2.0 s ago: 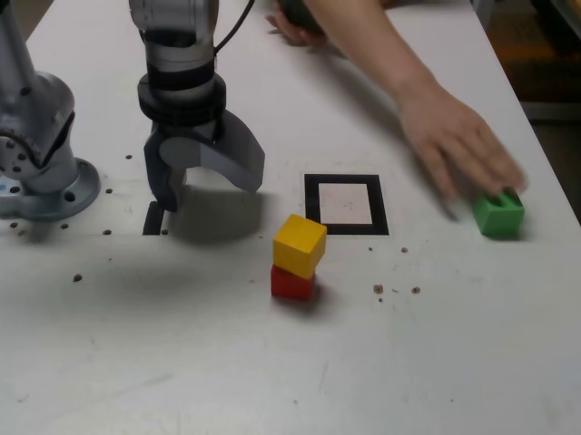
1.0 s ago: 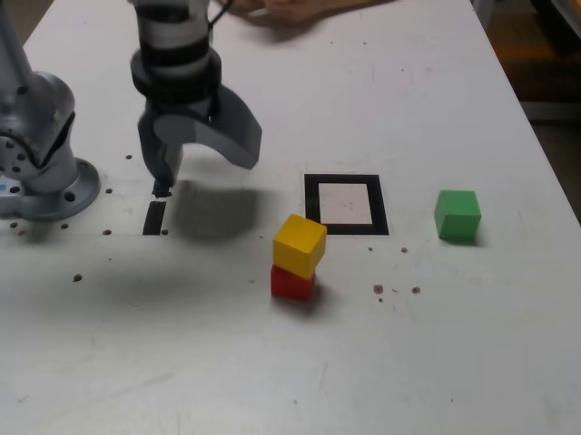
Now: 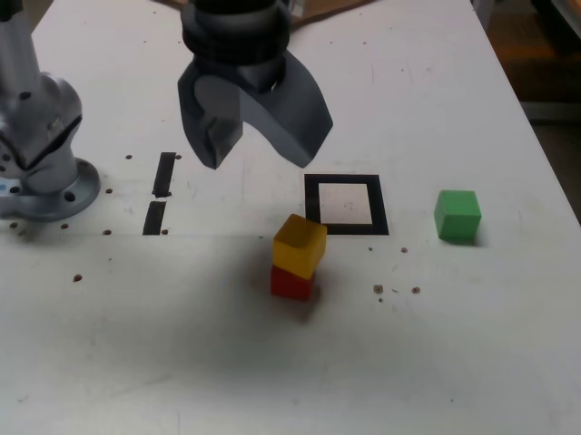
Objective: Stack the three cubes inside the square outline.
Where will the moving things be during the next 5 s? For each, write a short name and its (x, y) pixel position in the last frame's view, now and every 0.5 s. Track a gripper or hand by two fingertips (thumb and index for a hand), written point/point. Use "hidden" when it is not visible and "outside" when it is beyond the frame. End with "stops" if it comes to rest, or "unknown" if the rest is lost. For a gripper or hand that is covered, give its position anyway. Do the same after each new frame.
yellow cube: (300, 246) (300, 246) (300, 246) (300, 246) (299, 247) (217, 198) (216, 256) (242, 269) (221, 260) stops
red cube: (294, 272) (294, 272) (294, 272) (294, 272) (294, 272) (294, 272) (299, 273) (320, 276) stops
gripper: (314, 186)/(228, 155) (341, 230)/(253, 197) (352, 271)/(267, 235) (331, 277)/(273, 251) (299, 259)/(290, 255) (215, 200)/(205, 197) (226, 279)/(209, 277) (295, 293)/(220, 283) (295, 211)/(212, 202) (301, 212)/(219, 181) (326, 259)/(245, 220)

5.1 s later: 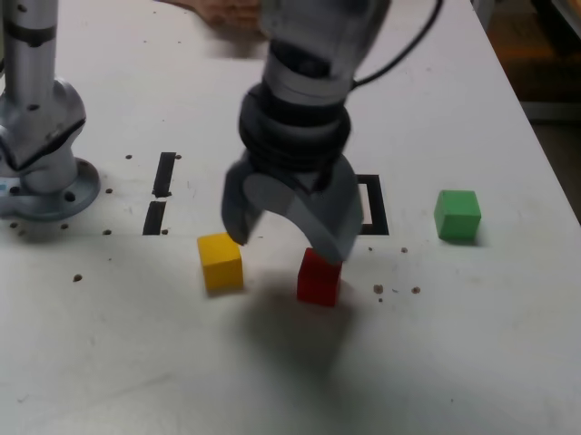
red cube: (320, 276) (320, 276) (320, 278) (320, 279) (323, 263) (339, 213) (346, 190) (343, 199) stops
human hand on the left: (245, 4)/(241, 14) (240, 2)/(230, 10) (242, 2)/(231, 11) (244, 3)/(233, 11) (245, 3)/(233, 12) (246, 3)/(234, 12) (247, 3)/(235, 12) (247, 3)/(235, 12) (247, 3)/(235, 12) outside outside
gripper: (337, 268)/(256, 229) (355, 302)/(276, 260) (362, 330)/(286, 288) (324, 318)/(286, 298) (314, 303)/(314, 303) (318, 228)/(318, 228) (333, 219)/(333, 219) (367, 229)/(322, 224) (400, 233)/(323, 223) (369, 160)/(285, 152) (289, 185)/(199, 170)

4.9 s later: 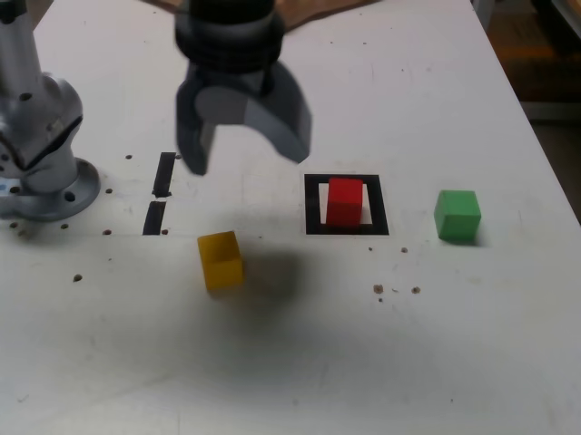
yellow cube: (221, 260) (221, 260) (221, 260) (223, 259) (238, 247) (274, 219) (310, 191) (333, 175) (338, 176) (343, 178) (344, 179)
gripper: (300, 173)/(211, 158) (253, 242)/(163, 228) (266, 278)/(181, 273) (233, 275)/(195, 273) (216, 240)/(216, 240) (261, 167)/(261, 167) (307, 167)/(307, 167) (324, 177)/(321, 176) (340, 172)/(333, 171) (376, 189)/(336, 186) (391, 187)/(320, 179)

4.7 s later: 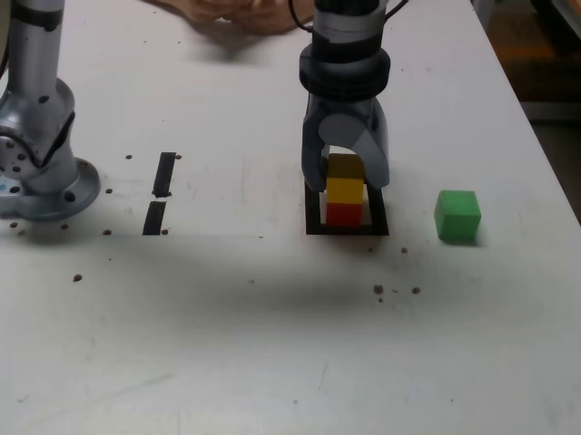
green cube: (458, 215) (458, 215) (458, 215) (458, 215) (458, 215) (458, 215) (458, 215) (456, 215) (456, 210) (424, 162) (362, 123)
gripper: (385, 190)/(336, 185) (381, 169)/(302, 159) (383, 105)/(295, 93) (448, 147)/(352, 124) (479, 213)/(389, 185) (483, 229)/(402, 204) (494, 237)/(416, 214) (481, 243)/(428, 228) (442, 236)/(433, 233) (420, 181)/(414, 180) (334, 115)/(327, 114)

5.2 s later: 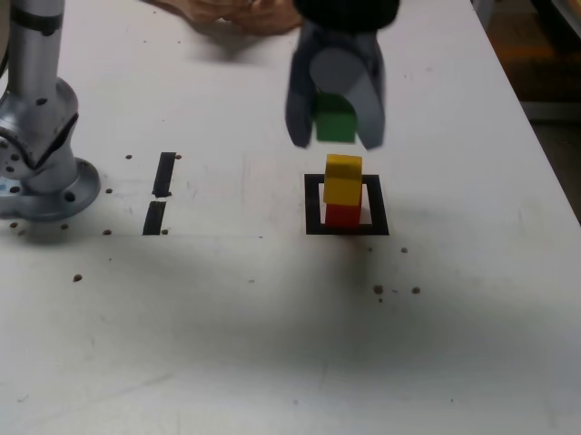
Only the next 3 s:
green cube: (336, 116) (341, 133) (344, 141) (346, 143) (348, 146) stops
gripper: (327, 143)/(320, 142) (343, 165)/(329, 163) (368, 171)/(327, 163) (384, 180)/(327, 169) (406, 172)/(323, 156) (298, 129)/(210, 113) (262, 184)/(179, 168)

